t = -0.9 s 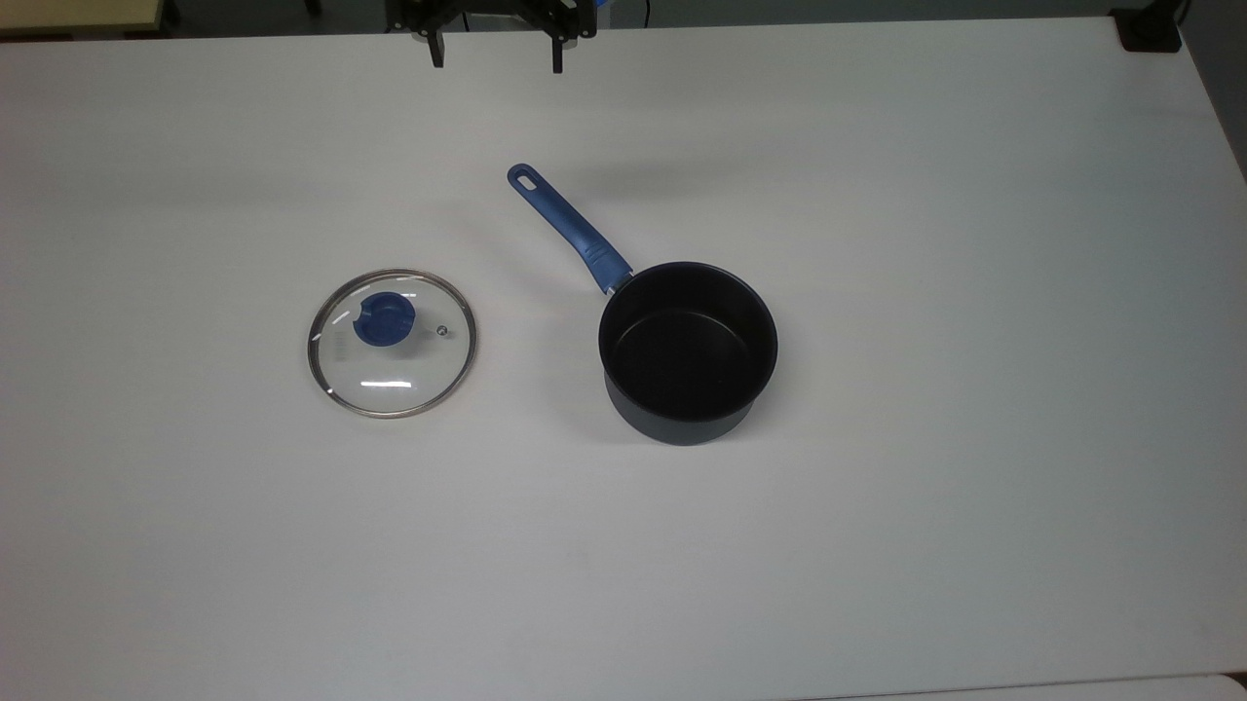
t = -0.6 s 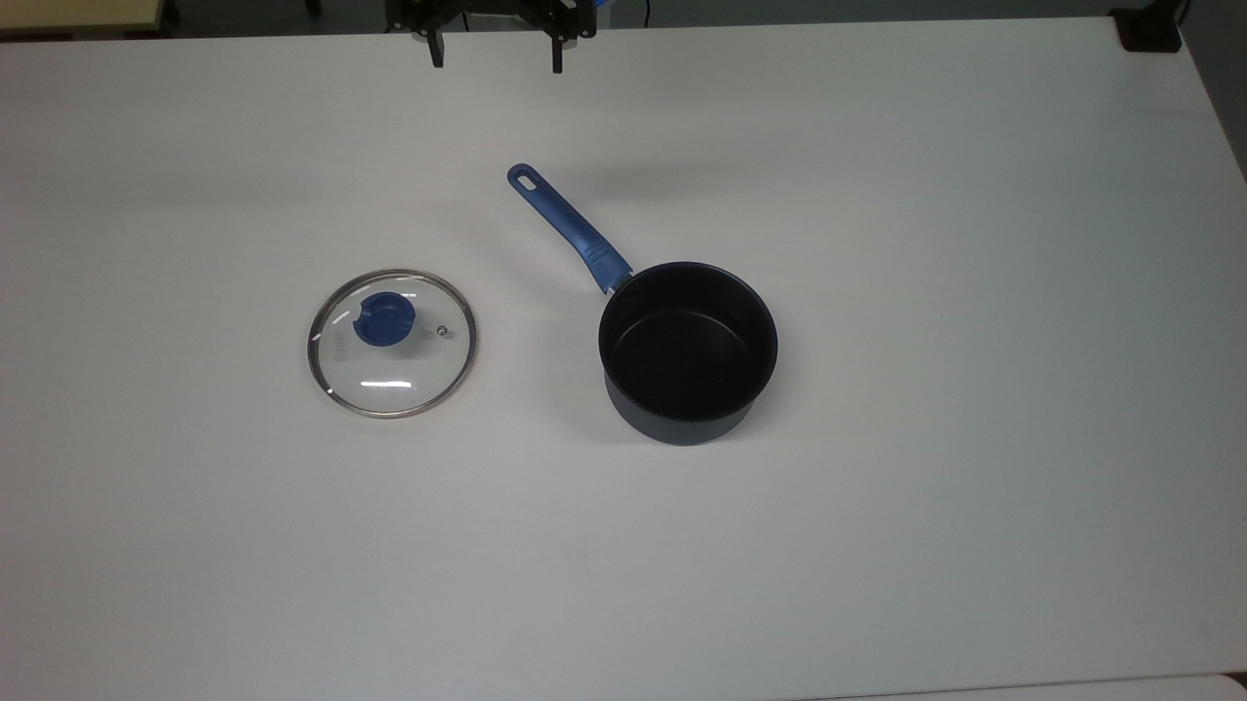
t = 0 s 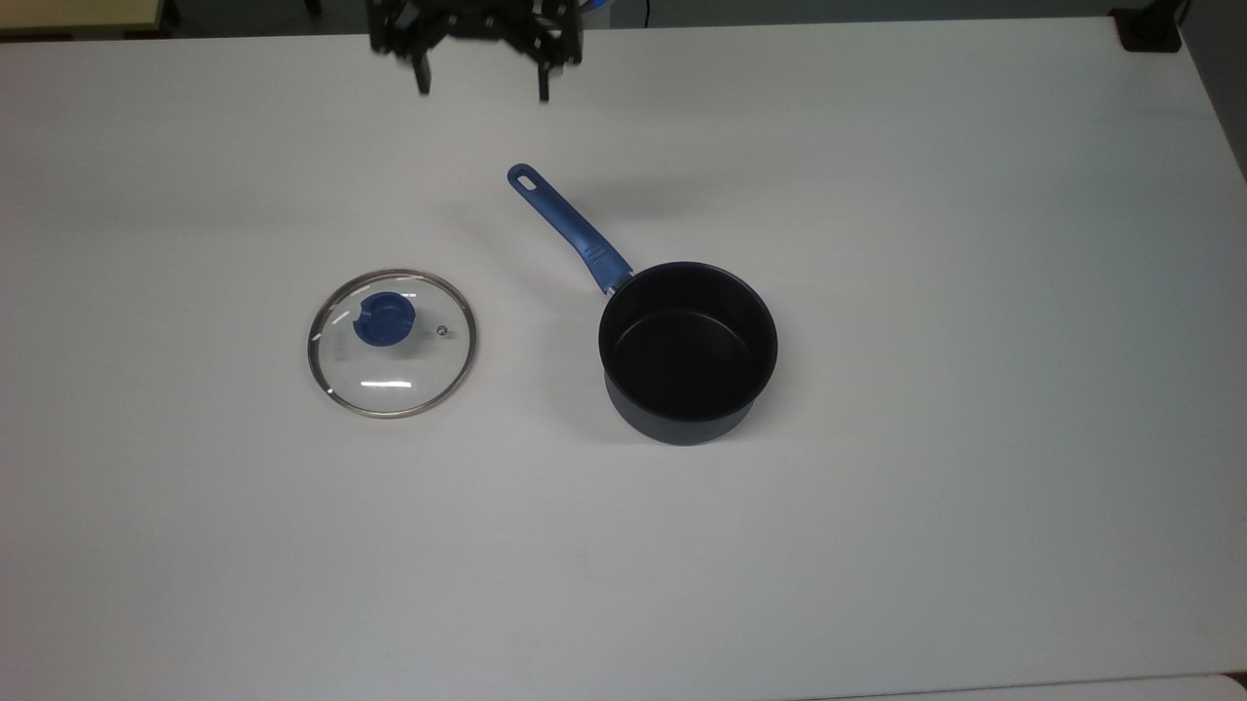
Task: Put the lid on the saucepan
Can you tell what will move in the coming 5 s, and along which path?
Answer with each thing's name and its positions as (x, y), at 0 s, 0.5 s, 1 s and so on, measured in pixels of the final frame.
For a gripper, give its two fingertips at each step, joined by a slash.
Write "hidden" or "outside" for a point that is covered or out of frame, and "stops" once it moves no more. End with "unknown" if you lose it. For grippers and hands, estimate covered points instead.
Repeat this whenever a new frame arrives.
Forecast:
glass lid with blue knob: (392, 341) (392, 341) (392, 341) (392, 341) (393, 342) (385, 323) (426, 297) (571, 283) (682, 290) (701, 308) (695, 324)
gripper: (431, 88)/(539, 95) (331, 237)/(426, 255) (287, 287)/(373, 302) (330, 308)/(416, 319) (362, 329)/(416, 335) (350, 321)/(405, 327) (365, 275)/(426, 281) (528, 270)/(591, 272) (680, 263)/(741, 263) (678, 295)/(738, 296) (672, 310)/(730, 313)

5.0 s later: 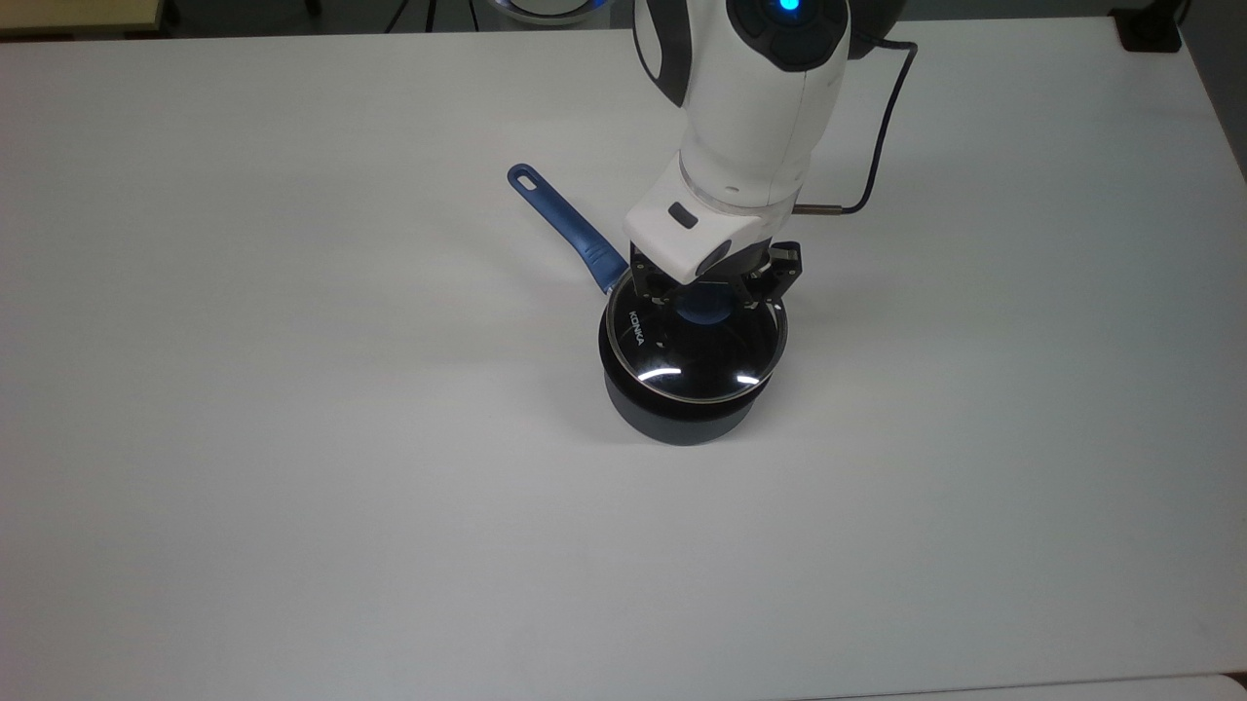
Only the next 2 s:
gripper: (672, 309)/(731, 312) (665, 320)/(724, 324) (651, 328)/(719, 333) (641, 287)/(738, 294) (525, 159)/(632, 172)

